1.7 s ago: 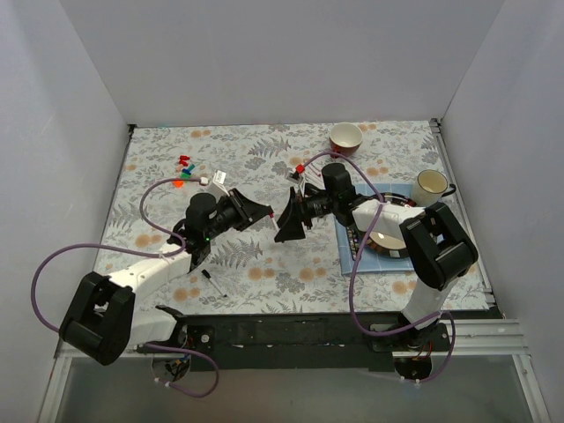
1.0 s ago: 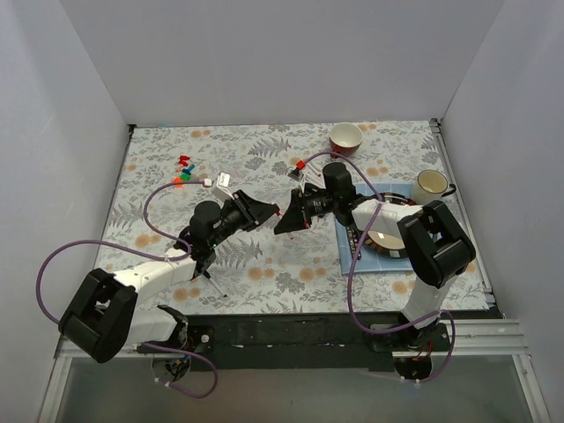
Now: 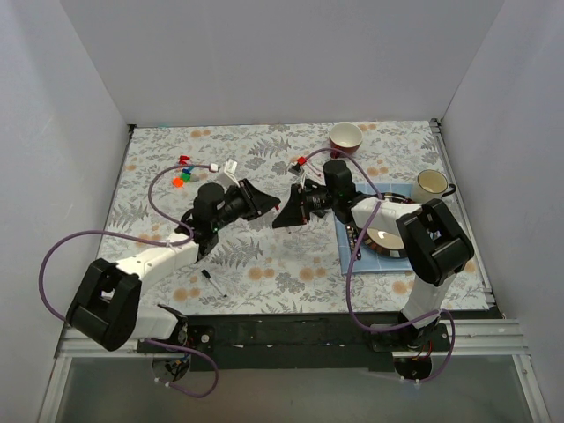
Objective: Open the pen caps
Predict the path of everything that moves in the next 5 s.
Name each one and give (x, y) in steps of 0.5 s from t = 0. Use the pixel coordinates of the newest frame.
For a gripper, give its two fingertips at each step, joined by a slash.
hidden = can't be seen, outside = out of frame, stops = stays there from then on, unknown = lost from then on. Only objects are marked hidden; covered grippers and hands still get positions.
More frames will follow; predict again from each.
small red pen cap: (277, 208) (227, 176) (183, 185) (180, 196) (184, 190) stops
thin white pen with red tip: (285, 222) (286, 226) (295, 219) (306, 211) (314, 204) (313, 206) (304, 212) stops
robot's left gripper: (275, 198)/(277, 197) (211, 143)/(213, 141) (177, 188)/(179, 184) (172, 197)/(176, 188) (159, 178)/(171, 160) (182, 197)/(191, 177) (199, 224)/(216, 204) (201, 259)/(212, 246) (200, 278)/(210, 267) (203, 281)/(211, 274) (206, 274)/(210, 271)
robot's right gripper: (272, 226)/(272, 226) (270, 233)/(270, 233) (280, 223)/(280, 223) (293, 213)/(293, 213) (310, 199)/(311, 199) (318, 203)/(322, 199) (309, 198)/(313, 193) (295, 207)/(297, 202) (291, 210)/(293, 205) stops

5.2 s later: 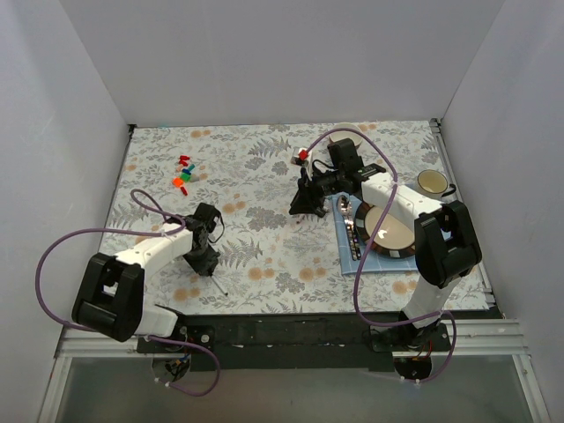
small black pen cap: (209, 272) (235, 237) (259, 213) (273, 216) (277, 217) (278, 216) (263, 203) (235, 179) (201, 173) (183, 181) (188, 184)
thin white pen with black tip: (219, 285) (243, 251) (266, 228) (279, 233) (284, 234) (284, 234) (284, 235) (281, 236) (280, 233) (291, 222) (301, 214)
robot's left gripper: (206, 273)/(209, 270) (233, 229)/(235, 227) (260, 208)/(262, 207) (275, 215)/(277, 214) (275, 215)/(277, 215) (274, 213)/(278, 213) (279, 213)/(282, 212) (269, 206)/(271, 205) (194, 162)/(196, 160) (179, 191)/(181, 187) (184, 188)/(188, 182)
robot's right gripper: (289, 212)/(290, 206) (282, 238)/(279, 227) (277, 244)/(272, 239) (273, 245)/(270, 242) (269, 242)/(269, 242) (271, 241)/(271, 240) (271, 241)/(271, 241) (263, 237)/(263, 237) (264, 248)/(264, 247) (277, 226)/(277, 225) (285, 220)/(285, 219)

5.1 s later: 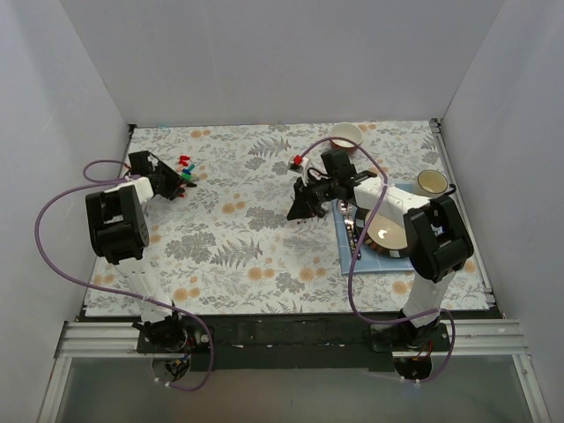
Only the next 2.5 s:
thin white pen with black tip: (303, 211) (316, 204) stops
robot's left gripper: (183, 189)/(188, 182) (172, 171)/(186, 158) (182, 198)/(199, 188) (195, 207)/(213, 197) (179, 184)/(203, 176) (180, 186)/(207, 181)
robot's right gripper: (287, 217)/(287, 216) (309, 198)/(310, 197) (318, 205)/(323, 199) (326, 182)/(337, 169) (383, 164)/(410, 148) (399, 168)/(432, 158)

